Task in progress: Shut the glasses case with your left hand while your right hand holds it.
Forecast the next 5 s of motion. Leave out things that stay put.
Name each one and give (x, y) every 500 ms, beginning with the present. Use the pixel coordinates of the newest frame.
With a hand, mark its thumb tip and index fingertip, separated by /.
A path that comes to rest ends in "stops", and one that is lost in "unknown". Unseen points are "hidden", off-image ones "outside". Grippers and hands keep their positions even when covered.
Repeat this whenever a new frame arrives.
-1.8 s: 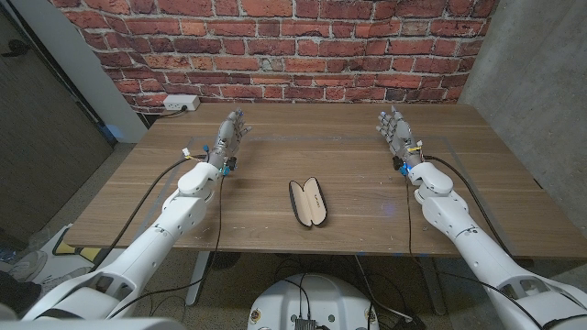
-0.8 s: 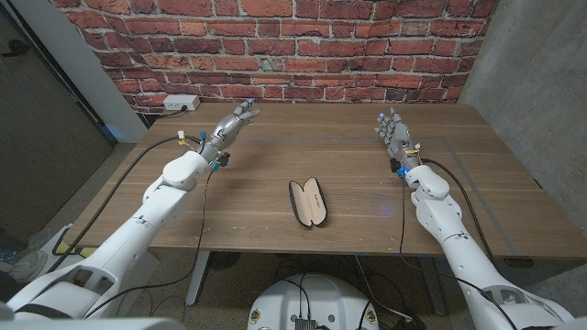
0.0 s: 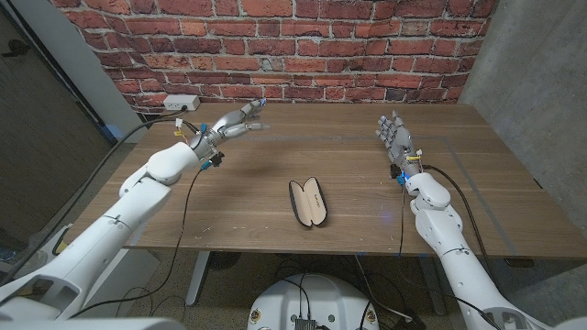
left robot hand: (269, 126)/(265, 100) (276, 139)/(277, 105) (281, 153)/(293, 115) (285, 165)/(306, 129) (286, 172)/(314, 141) (285, 178)/(315, 154) (283, 184)/(312, 169) (283, 190)/(312, 179) (284, 197)/(312, 188) (284, 202)/(310, 196) (285, 205)/(306, 201)
right robot hand: (394, 111)/(382, 117) (399, 114)/(386, 120) (402, 118)/(389, 123) (406, 120)/(393, 126) (409, 122)/(396, 128) (411, 123)/(397, 129) (411, 124)/(397, 129) (411, 125)/(398, 130) (412, 127)/(399, 132) stops

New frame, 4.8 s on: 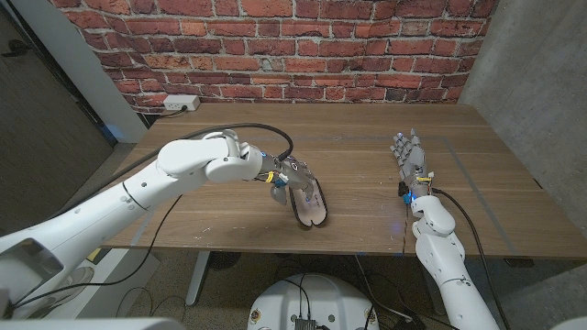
black glasses case with beige lining: (308, 203) (306, 203) (304, 203) (303, 204) (305, 202) (310, 187) (313, 167) (315, 148) (318, 137) (320, 133) (322, 132)
left robot hand: (285, 204)/(308, 199) (286, 206)/(303, 204) (287, 206)/(298, 208) (288, 204)/(292, 206) (290, 202)/(293, 205) (296, 194)/(299, 196) (300, 177)/(303, 179) (303, 160)/(306, 162) (307, 150)/(309, 152) (309, 146)/(312, 148) (312, 144)/(314, 147)
right robot hand: (413, 129)/(399, 134) (413, 130)/(399, 134) (412, 131)/(399, 135) (411, 131)/(398, 135) (413, 130)/(400, 135) (413, 130)/(401, 135) (411, 129)/(399, 135) (404, 125)/(392, 134) (395, 121)/(380, 135) (387, 119)/(370, 137) (380, 119)/(362, 138)

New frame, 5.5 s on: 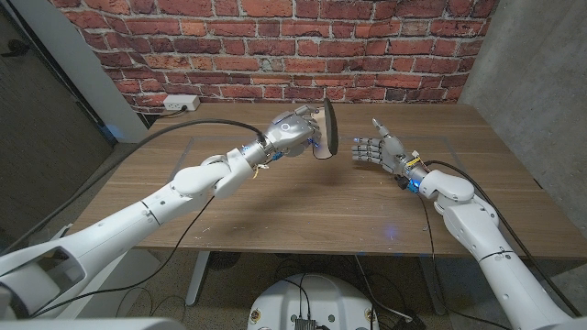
black glasses case with beige lining: (324, 130) (329, 135) (335, 138) (341, 136) (346, 133) stops
left robot hand: (314, 142)/(316, 145) (318, 147)/(321, 149) (324, 149)/(327, 152) (330, 147)/(333, 149) (335, 145)/(338, 148) (336, 145)/(338, 148) (337, 144)/(340, 147) (337, 146)/(340, 147) (337, 150)/(340, 147) (339, 156)/(342, 147) (338, 156)/(341, 139)
right robot hand: (373, 119)/(354, 139) (370, 116)/(349, 138) (363, 112)/(345, 133) (355, 113)/(342, 134) (353, 116)/(342, 134) (353, 119)/(343, 134) stops

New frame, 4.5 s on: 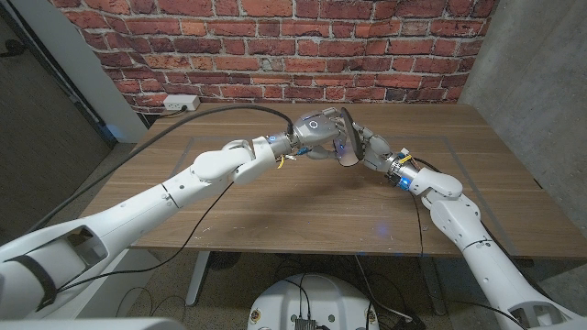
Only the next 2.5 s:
left robot hand: (339, 156)/(342, 147) (338, 156)/(341, 139) (338, 156)/(340, 134) (338, 148)/(338, 127) (337, 143)/(335, 120) (336, 141)/(333, 119)

